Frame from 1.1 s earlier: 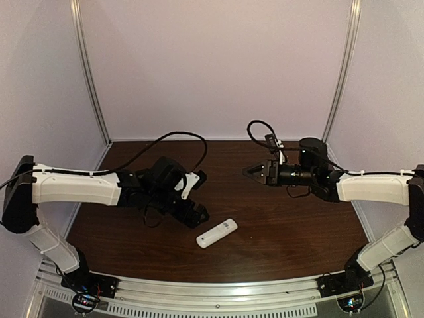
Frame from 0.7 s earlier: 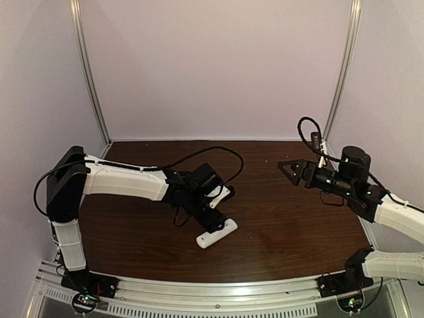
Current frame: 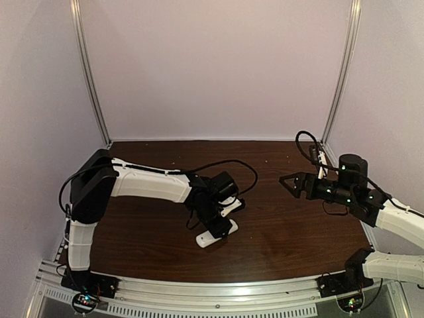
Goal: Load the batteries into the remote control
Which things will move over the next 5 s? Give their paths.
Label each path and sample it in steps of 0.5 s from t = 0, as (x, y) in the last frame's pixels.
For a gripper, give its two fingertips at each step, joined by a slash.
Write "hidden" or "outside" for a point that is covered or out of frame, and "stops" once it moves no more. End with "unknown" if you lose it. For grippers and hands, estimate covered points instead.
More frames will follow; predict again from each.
white remote control: (217, 233) (218, 229) (226, 194) (233, 189) (236, 190) (236, 191) (236, 195) (238, 202) (245, 213) (251, 216) (252, 217)
left gripper: (223, 238)/(219, 229) (225, 232)/(219, 223) (234, 194)/(228, 187) (239, 189)/(234, 179) (240, 191)/(237, 179) (240, 191)/(236, 179) (236, 191)/(232, 179) (217, 180)/(212, 168) (191, 171)/(189, 167) (187, 178)/(186, 175) (184, 184)/(183, 181)
right gripper: (279, 180)/(280, 178) (277, 182)/(278, 179) (274, 182)/(273, 180) (257, 178)/(255, 171) (245, 174)/(245, 166) (241, 174)/(239, 167) (237, 176)/(238, 169) (233, 186)/(237, 180) (231, 199)/(239, 197) (235, 209)/(245, 204) (234, 212)/(245, 206)

